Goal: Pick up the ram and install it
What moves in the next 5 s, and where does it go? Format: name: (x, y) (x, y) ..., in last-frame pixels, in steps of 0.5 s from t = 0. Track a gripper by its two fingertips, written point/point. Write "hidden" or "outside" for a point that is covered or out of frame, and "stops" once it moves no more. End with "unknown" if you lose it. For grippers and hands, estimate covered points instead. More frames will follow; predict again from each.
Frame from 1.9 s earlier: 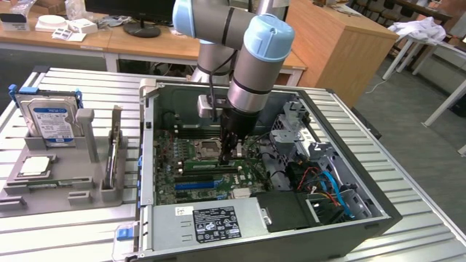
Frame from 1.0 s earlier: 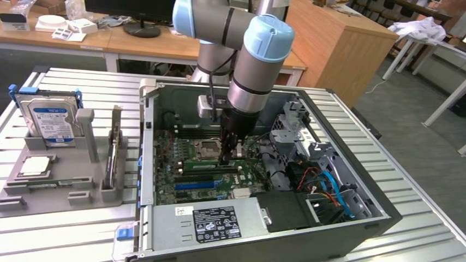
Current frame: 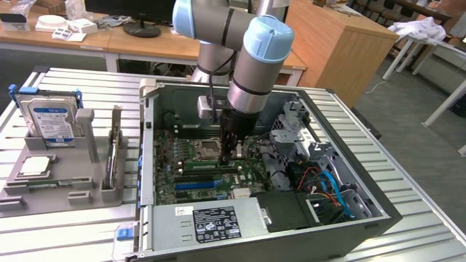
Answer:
black robot gripper: (224, 164)/(224, 162) (224, 164)/(224, 162) (224, 165)/(224, 163) (224, 165)/(224, 163) (224, 166)/(224, 163) (224, 167)/(224, 164) (224, 167)/(224, 164) (224, 165)/(224, 163) (225, 161)/(225, 159) (227, 157)/(227, 155) (228, 152)/(228, 150)

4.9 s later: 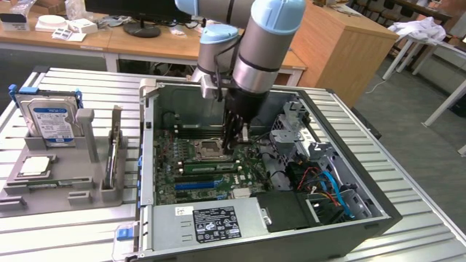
black robot gripper: (228, 153)/(228, 151) (229, 148)/(229, 146) (231, 144)/(231, 142) (232, 140)/(232, 138) (232, 138)/(232, 136) (232, 137)/(232, 135) (233, 135)/(233, 133) stops

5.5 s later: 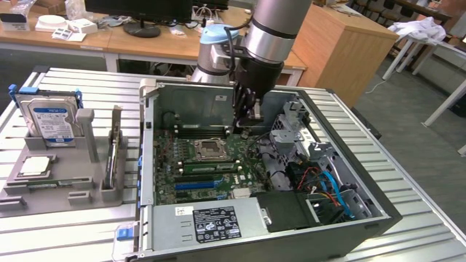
black robot gripper: (237, 132)/(237, 130) (242, 132)/(242, 130) (245, 133)/(245, 131) (249, 134)/(249, 132) (250, 134)/(250, 132) (250, 135)/(250, 132) (249, 136)/(249, 134) (248, 137)/(248, 135) (247, 139)/(247, 137) stops

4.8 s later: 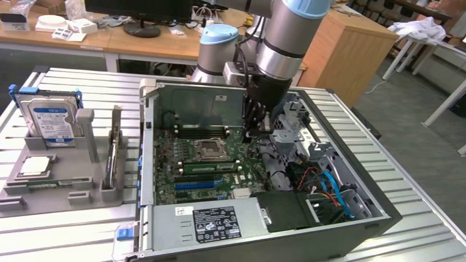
black robot gripper: (246, 142)/(246, 140) (246, 143)/(246, 141) (245, 145)/(245, 142) (245, 146)/(245, 143) (244, 147)/(244, 145) (244, 148)/(244, 146) (244, 149)/(244, 147) stops

